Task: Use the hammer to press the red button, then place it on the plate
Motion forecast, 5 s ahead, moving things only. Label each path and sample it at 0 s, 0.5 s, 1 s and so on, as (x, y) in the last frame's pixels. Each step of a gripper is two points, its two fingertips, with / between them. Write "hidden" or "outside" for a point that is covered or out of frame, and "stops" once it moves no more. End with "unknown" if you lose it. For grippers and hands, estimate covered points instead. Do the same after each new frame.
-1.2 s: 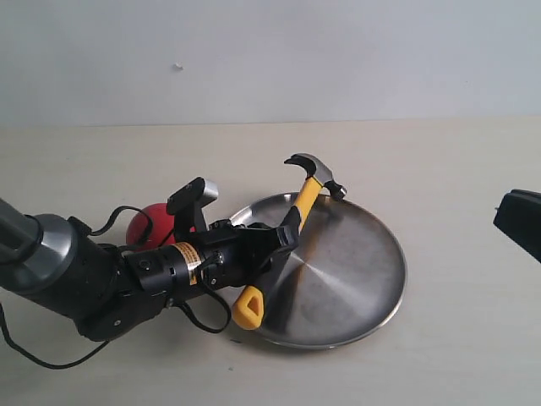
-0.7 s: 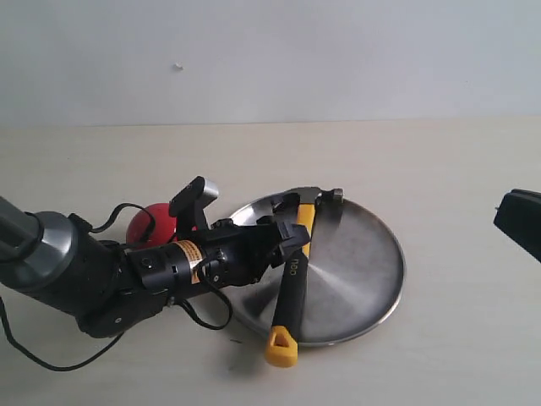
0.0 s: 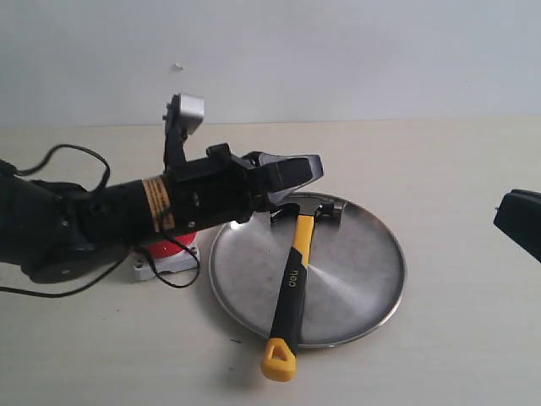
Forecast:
robot's left gripper: (351, 166)/(352, 166) (175, 146)/(176, 147) (28, 152)/(28, 153) outside outside outside outside stops
robot's right gripper: (500, 203)/(500, 203) (493, 207)/(494, 207) (493, 207)/(493, 207) (493, 207)/(493, 207) (493, 207)/(493, 207) (493, 207)/(493, 207) (493, 207)/(493, 207) (493, 207)/(493, 207) outside outside outside

